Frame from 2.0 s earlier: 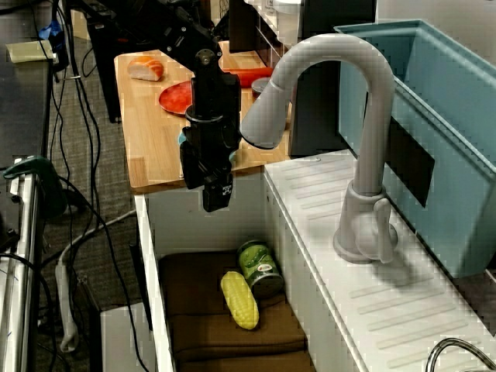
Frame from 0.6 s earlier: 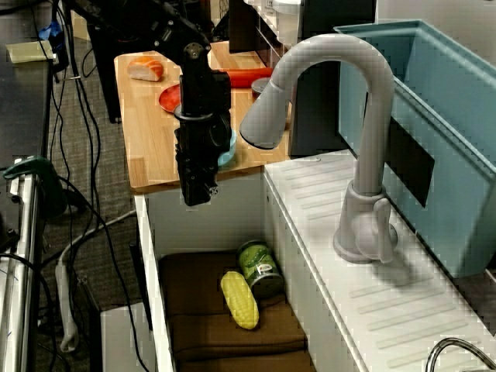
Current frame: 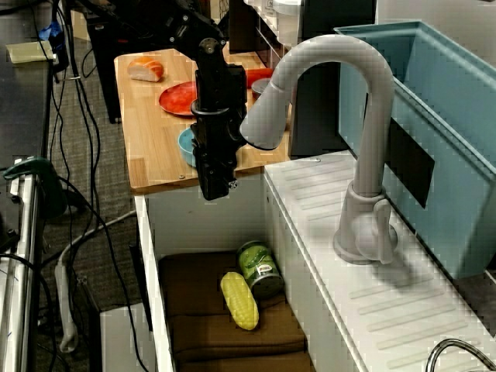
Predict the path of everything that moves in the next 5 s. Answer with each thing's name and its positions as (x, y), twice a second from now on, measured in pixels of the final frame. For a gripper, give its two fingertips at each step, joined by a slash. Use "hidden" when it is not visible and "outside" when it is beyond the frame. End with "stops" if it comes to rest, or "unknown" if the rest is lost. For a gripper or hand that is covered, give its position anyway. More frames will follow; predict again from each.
blue bowl: (207, 146) (206, 145) (205, 142) (201, 137) (199, 133) (199, 133) (198, 132) (196, 129) (194, 126) stops
black robot gripper: (213, 195)/(217, 198) (223, 172)/(227, 174) (222, 145)/(226, 147) (203, 111)/(207, 114) (195, 84)/(198, 86) (212, 120)/(215, 123) (221, 142)/(225, 145) (211, 132)/(215, 135) (200, 122)/(204, 126) (197, 99)/(200, 102) (201, 102)/(204, 105)

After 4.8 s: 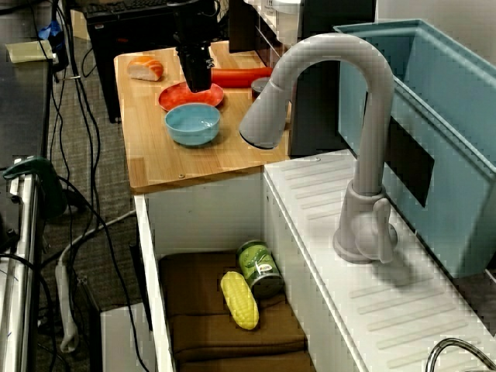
blue bowl: (193, 125) (193, 125) (193, 125) (193, 125) (190, 120) (186, 115) (184, 112) stops
black robot gripper: (198, 88)/(201, 91) (204, 123)/(207, 126) (205, 148)/(208, 152) (209, 145)/(212, 148) (205, 121)/(208, 124) (198, 98)/(201, 100) (193, 80)/(196, 82) (189, 75)/(193, 77) (184, 75)/(187, 77) (183, 78)/(186, 80) (190, 86)/(191, 88)

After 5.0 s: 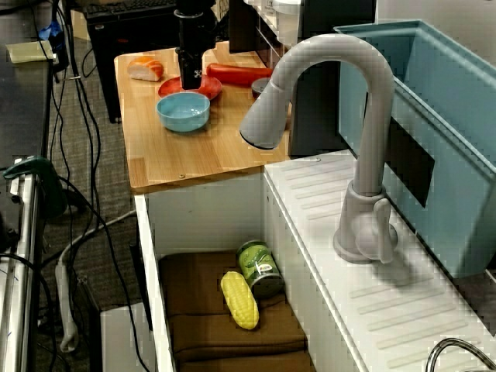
blue bowl: (184, 112) (183, 115) (182, 132) (181, 140) stops
red plate: (190, 89) (191, 91) (199, 99) stops
black robot gripper: (190, 86)/(191, 88) (191, 97)/(192, 100) (193, 112)/(193, 115) (192, 118)/(192, 121) (191, 121)/(191, 124) (176, 114)/(176, 117) (164, 109)/(164, 112) (158, 115)/(158, 118) (150, 120)/(149, 123) (143, 129)/(142, 133) (139, 142)/(139, 146)

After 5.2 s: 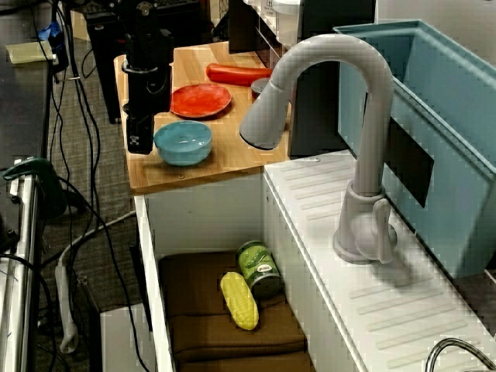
blue bowl: (184, 143) (184, 143) (184, 143) (195, 139) (205, 136) (213, 134) (219, 132) (224, 131) stops
black robot gripper: (140, 150)/(139, 153) (140, 153)/(139, 157) (140, 157)/(139, 160) (153, 153)/(152, 157) (165, 150)/(165, 154) (174, 147)/(174, 151) (180, 145)/(181, 149) (183, 143)/(183, 147) (176, 132)/(177, 136) (167, 111)/(169, 114) (171, 111)/(175, 113)

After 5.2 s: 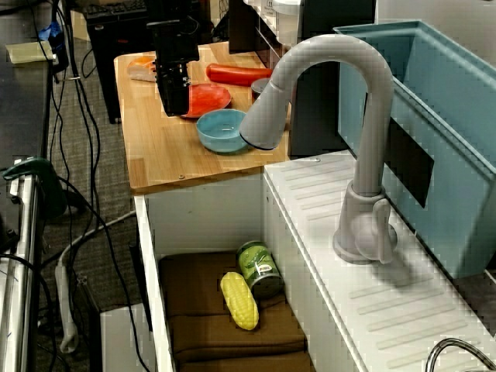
blue bowl: (224, 131) (224, 131) (224, 131) (224, 131) (224, 131) (224, 131) (224, 131) (224, 131) (225, 130) (225, 130) (208, 123)
black robot gripper: (174, 113)/(179, 115) (175, 118)/(190, 120) (175, 118)/(195, 121) (182, 114)/(204, 117) (190, 111)/(212, 115) (193, 112)/(214, 119) (195, 114)/(215, 120) (202, 117)/(222, 123) (207, 119)/(220, 125) (210, 122)/(216, 125) (193, 117)/(199, 120)

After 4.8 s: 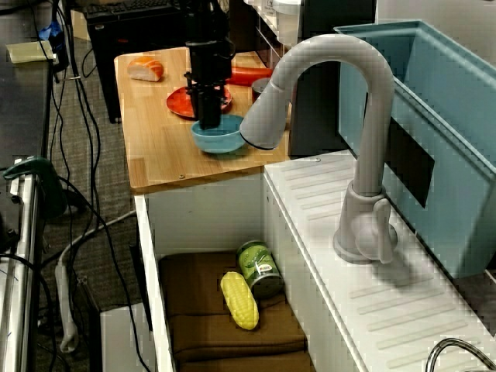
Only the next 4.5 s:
blue bowl: (219, 133) (196, 113) (191, 110) (189, 105) (186, 100) (186, 86) (186, 76) (185, 68) (183, 60) (190, 67)
black robot gripper: (205, 126)/(210, 129) (181, 108)/(187, 110) (177, 105)/(183, 107) (174, 100)/(181, 102) (172, 95)/(178, 97) (172, 79)/(178, 81) (171, 68)/(177, 71) (169, 60)/(176, 62) (167, 52)/(174, 54) (175, 56)/(181, 58)

